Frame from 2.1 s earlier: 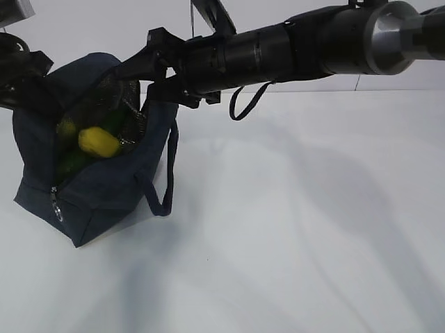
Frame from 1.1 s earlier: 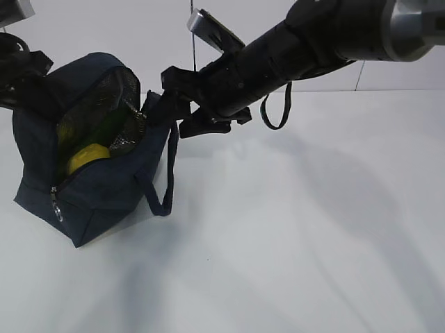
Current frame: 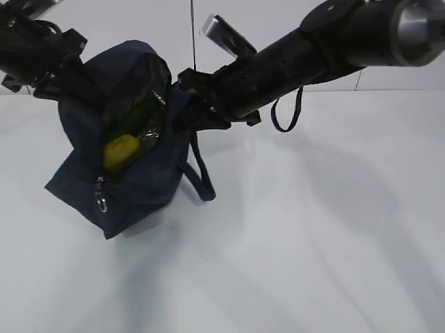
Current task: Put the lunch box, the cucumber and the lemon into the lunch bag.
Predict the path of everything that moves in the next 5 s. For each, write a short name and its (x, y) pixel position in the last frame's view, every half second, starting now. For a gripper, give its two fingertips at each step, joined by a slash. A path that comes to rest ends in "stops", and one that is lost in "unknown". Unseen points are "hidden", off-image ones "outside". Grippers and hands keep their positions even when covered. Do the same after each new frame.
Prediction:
navy lunch bag: (127, 139) (181, 133) (230, 137) (256, 163) (254, 161) (251, 169) stops
yellow lemon: (122, 151) hidden hidden (253, 170) hidden hidden hidden hidden hidden hidden hidden
green cucumber: (129, 127) hidden hidden (261, 169) (260, 169) hidden hidden hidden hidden hidden hidden
robot's left gripper: (104, 106)/(106, 106) (171, 87)/(172, 87) (239, 93)/(241, 92) (231, 145)/(232, 144) (228, 144)/(235, 137) (226, 150)/(244, 133) (193, 118)/(213, 104) (134, 70)/(157, 69) (112, 46)/(135, 48) (95, 59)/(117, 67) (89, 63)/(110, 72)
robot's right gripper: (179, 126)/(179, 126) (231, 107)/(232, 107) (260, 101)/(260, 101) (279, 109)/(279, 109) (270, 105)/(277, 106) (261, 91)/(277, 94) (265, 2)/(282, 7) outside outside outside (395, 193)/(412, 191)

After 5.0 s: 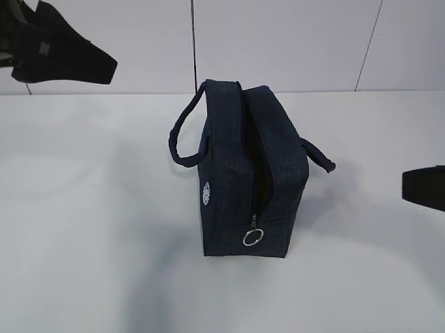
robot's left gripper: (89, 62)/(110, 71) (89, 68)/(110, 77) (90, 71)/(109, 80) (87, 71)/(106, 80) (83, 66)/(103, 76) (83, 66)/(102, 75) (83, 66)/(102, 76) (83, 67)/(102, 77) (83, 67)/(102, 77) (82, 74)/(99, 84) (79, 80)/(96, 91)
robot's right gripper: (401, 192)/(419, 189) (304, 212)/(323, 212) (256, 230)/(278, 232) (248, 243)/(274, 246) (241, 230)/(267, 236) (236, 243)/(261, 248) (240, 245)/(255, 248) (239, 249)/(249, 251) (252, 268)/(252, 268) (232, 277)/(244, 272) (234, 273)/(254, 265)

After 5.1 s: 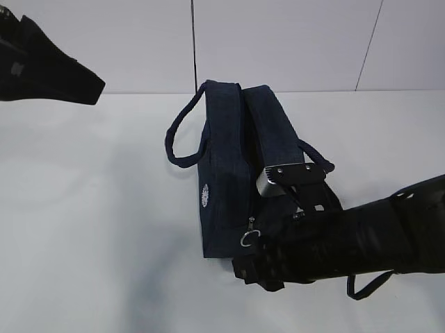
navy lunch bag: (248, 171) (248, 169) (247, 167) (246, 165) (245, 165) (245, 165) (245, 165) (246, 164) (247, 162) (245, 161) (244, 159)
robot's right gripper: (234, 271)/(254, 263) (232, 234)/(253, 230) (235, 234)/(245, 233) (239, 233)/(239, 233) (230, 257)/(230, 257) (231, 239)/(231, 239) (234, 236)/(238, 236) (218, 236)/(245, 239) (229, 231)/(247, 233) (238, 232)/(238, 232) (244, 230)/(244, 230)

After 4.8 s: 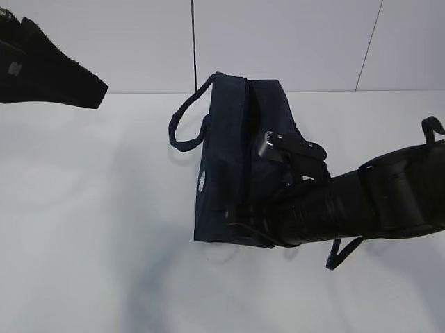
navy lunch bag: (244, 160) (243, 158) (243, 157) (242, 160) (240, 163) (240, 165) (239, 168) (236, 174) (234, 177) stops
robot's left gripper: (83, 86)/(99, 95) (83, 86)/(99, 95) (83, 86)/(99, 95) (83, 86)/(99, 96) (82, 91)/(98, 101) (90, 128)/(106, 137) (119, 159)/(134, 167) (158, 169)/(174, 180) (188, 175)/(205, 191) (189, 165)/(207, 179) (207, 187)/(213, 192)
robot's right gripper: (239, 230)/(239, 230) (246, 217)/(246, 217) (243, 202)/(243, 202) (244, 188)/(244, 188) (246, 170)/(246, 170) (250, 162)/(250, 162) (250, 166)/(250, 166) (245, 177)/(245, 177) (244, 177)/(244, 177) (242, 178)/(242, 178) (240, 179)/(240, 179)

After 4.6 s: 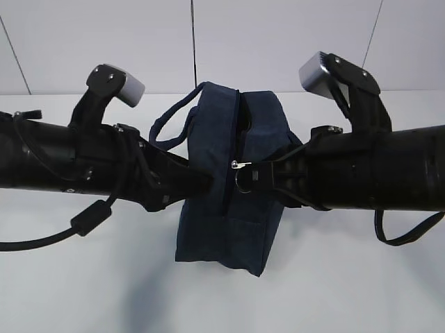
navy lunch bag: (234, 178) (234, 180) (234, 182) (236, 184) (238, 183) (237, 187) (235, 194) (233, 197) (235, 198) (236, 200) (236, 202)
robot's left gripper: (192, 169)/(209, 182) (210, 190)/(211, 191) (210, 197)/(210, 197) (211, 203)/(211, 203) (213, 199)/(213, 199) (205, 222)/(205, 222) (205, 221)/(206, 221) (204, 224)/(204, 224) (203, 226)/(203, 226) (202, 229)/(202, 229) (202, 233)/(202, 233)
robot's right gripper: (242, 178)/(242, 178) (240, 179)/(240, 179) (241, 171)/(241, 171) (240, 137)/(240, 137) (239, 115)/(239, 115) (240, 101)/(240, 101) (239, 86)/(239, 86) (239, 72)/(239, 72) (257, 74)/(257, 74) (257, 79)/(257, 79) (252, 99)/(252, 99)

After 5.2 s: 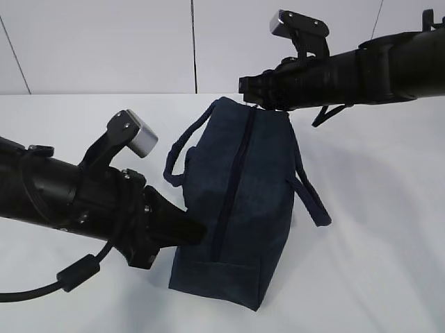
navy lunch bag: (236, 203) (233, 205) (231, 208) (230, 208) (229, 208) (229, 209) (229, 210) (225, 210) (220, 209) (209, 196) (194, 179)
robot's left gripper: (202, 235)/(202, 235) (199, 231)/(207, 243) (176, 200)/(191, 214) (164, 127)/(184, 133) (184, 122)/(203, 124) (191, 133)/(208, 134) (202, 138)/(212, 138) (205, 152)/(206, 152) (194, 141)/(194, 141) (192, 120)/(192, 120) (194, 109)/(194, 109)
robot's right gripper: (249, 97)/(249, 97) (242, 97)/(242, 97) (237, 98)/(237, 98) (235, 98)/(235, 98) (233, 98)/(233, 98) (233, 98)/(233, 98) (232, 98)/(232, 98) (232, 98)/(232, 98) (232, 92)/(232, 92) (232, 84)/(232, 84) (237, 84)/(237, 84)

